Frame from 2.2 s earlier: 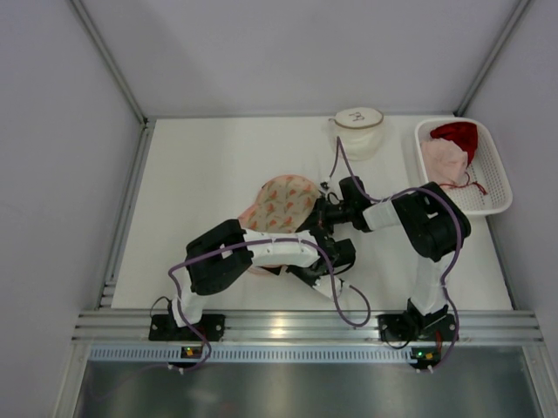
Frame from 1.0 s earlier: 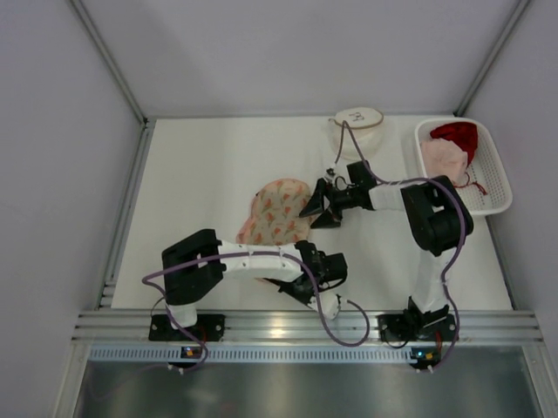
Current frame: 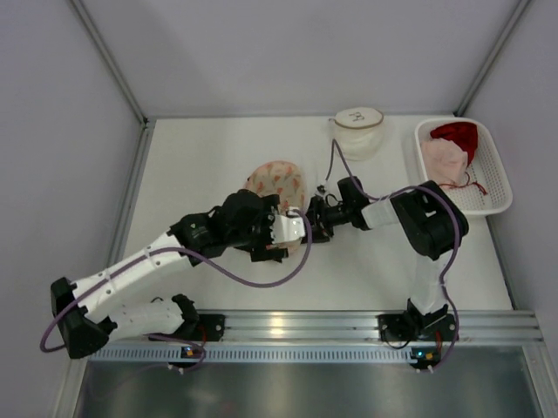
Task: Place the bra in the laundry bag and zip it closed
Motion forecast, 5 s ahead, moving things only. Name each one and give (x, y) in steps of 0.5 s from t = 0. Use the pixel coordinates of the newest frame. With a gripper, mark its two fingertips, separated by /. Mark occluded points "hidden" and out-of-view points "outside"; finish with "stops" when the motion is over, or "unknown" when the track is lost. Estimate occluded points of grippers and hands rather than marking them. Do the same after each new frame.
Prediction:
robot's left gripper: (272, 214)/(277, 248) (255, 238)/(261, 268) (265, 221)/(273, 249) (262, 223)/(270, 252) (259, 223)/(267, 251) (267, 218)/(275, 244) (262, 213)/(270, 241) (251, 230)/(258, 258) (250, 228)/(258, 255) (252, 226)/(260, 253) (256, 224)/(265, 250)
robot's right gripper: (293, 234)/(299, 241) (293, 234)/(293, 234) (293, 234)/(293, 235) (292, 234)/(292, 234) (293, 235)/(293, 235) (288, 242)/(288, 242) (288, 242)/(288, 243) (288, 244)/(288, 244) stops

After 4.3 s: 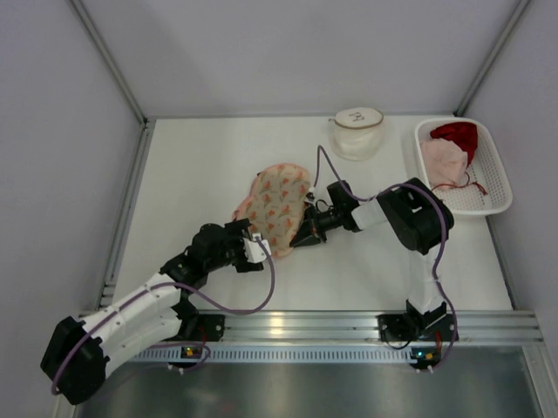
peach floral mesh laundry bag: (272, 210) (270, 212) (269, 215) (266, 215) (264, 215) (264, 215) (264, 215) (264, 215) (264, 215) (259, 217) (254, 218)
black bra: (269, 212) (267, 214) (265, 217) (262, 217) (261, 218) (261, 218) (261, 218) (261, 218) (261, 218) (254, 222) (248, 226)
robot's left gripper: (251, 225)/(260, 253) (254, 227)/(262, 253) (265, 225)/(272, 250) (258, 233)/(259, 261) (263, 251)/(259, 264) (284, 270)/(274, 279) (284, 266)/(274, 274) (279, 265)/(268, 273) (274, 266)/(267, 270) (268, 270)/(268, 270) (257, 279)/(257, 279)

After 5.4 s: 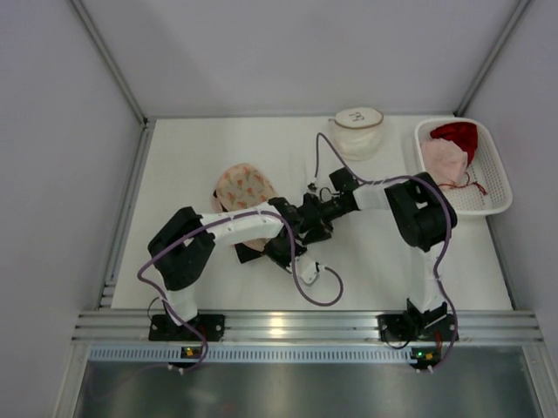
robot's left gripper: (274, 261)/(274, 261) (279, 259)/(279, 259) (280, 258)/(280, 258) (284, 256)/(284, 256) (291, 228)/(278, 257) (259, 226)/(263, 257) (263, 220)/(268, 250) (260, 215)/(265, 245) (268, 211)/(270, 239) (274, 210)/(276, 237) (274, 213)/(277, 238)
robot's right gripper: (292, 234)/(302, 243) (284, 240)/(286, 242) (284, 235)/(287, 239) (281, 236)/(284, 240) (283, 236)/(283, 236) (285, 235)/(285, 235) (285, 236)/(286, 236) (286, 238)/(286, 238) (287, 239)/(287, 240) (286, 242)/(287, 243) (282, 243)/(285, 247)

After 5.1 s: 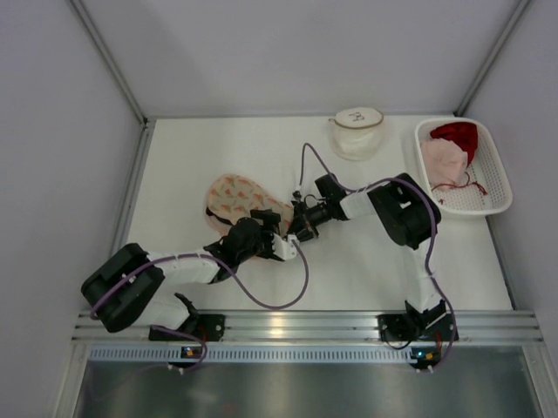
peach floral mesh laundry bag: (247, 215) (249, 211) (250, 211) (250, 211) (250, 211) (250, 211) (251, 215) (254, 217) (260, 218) (264, 227) (267, 227)
black bra: (243, 218) (245, 214) (247, 213) (247, 213) (247, 213) (247, 213) (247, 217) (251, 219) (256, 220) (259, 227) (263, 228)
robot's left gripper: (272, 211)/(276, 237) (266, 214)/(270, 243) (273, 245)/(269, 259) (299, 252)/(289, 261) (295, 251)/(282, 260) (283, 254)/(283, 254) (273, 264)/(273, 264) (263, 267)/(263, 267) (270, 262)/(270, 262) (282, 261)/(282, 261) (304, 245)/(304, 245)
robot's right gripper: (283, 244)/(283, 244) (283, 240)/(283, 240) (283, 239)/(284, 240) (284, 240)/(284, 241) (284, 241)/(284, 241) (285, 242)/(285, 242) (289, 244)/(289, 244) (294, 245)/(294, 246) (305, 242)/(306, 243) (311, 215)/(322, 226) (308, 221)/(318, 233)

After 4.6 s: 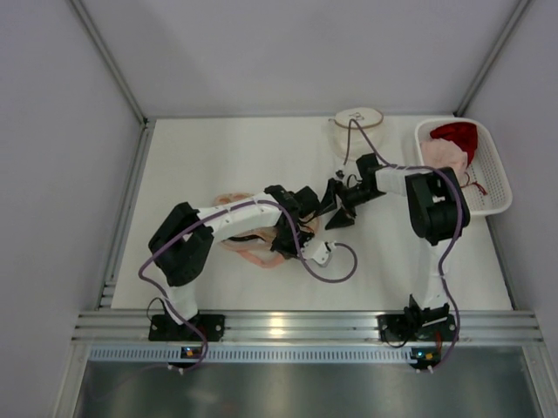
peach floral mesh laundry bag: (265, 229) (268, 227) (271, 225) (273, 226) (278, 225) (275, 225) (273, 221) (270, 218) (270, 215) (271, 212) (273, 207)
black bra: (261, 228) (264, 228) (266, 228) (267, 230) (273, 229) (271, 229) (269, 225) (267, 222) (267, 219) (268, 215) hidden
robot's left gripper: (288, 258)/(288, 258) (307, 245)/(307, 245) (311, 242)/(311, 242) (296, 253)/(296, 253) (272, 269)/(272, 269) (271, 266)/(271, 266) (290, 245)/(290, 245) (294, 245)/(294, 245) (294, 245)/(294, 245) (287, 214)/(288, 244) (251, 214)/(262, 243)
robot's right gripper: (314, 217)/(325, 228) (307, 220)/(315, 231) (306, 221)/(306, 222) (310, 223)/(310, 223) (315, 217)/(315, 217) (309, 204)/(319, 214) (306, 219)/(315, 229) (289, 221)/(296, 230) (283, 232)/(283, 232) (284, 224)/(284, 224) (284, 215)/(284, 215)

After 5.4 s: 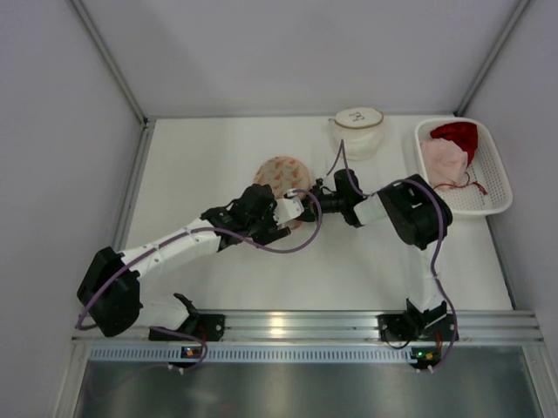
robot's left gripper: (256, 204)/(268, 232) (257, 197)/(270, 223) (260, 196)/(271, 221) (261, 220)/(267, 246) (272, 227)/(273, 238) (269, 222)/(272, 240) (259, 238)/(259, 247) (254, 241)/(254, 241) (255, 227)/(255, 227) (260, 224)/(262, 237) (268, 232)/(272, 252)

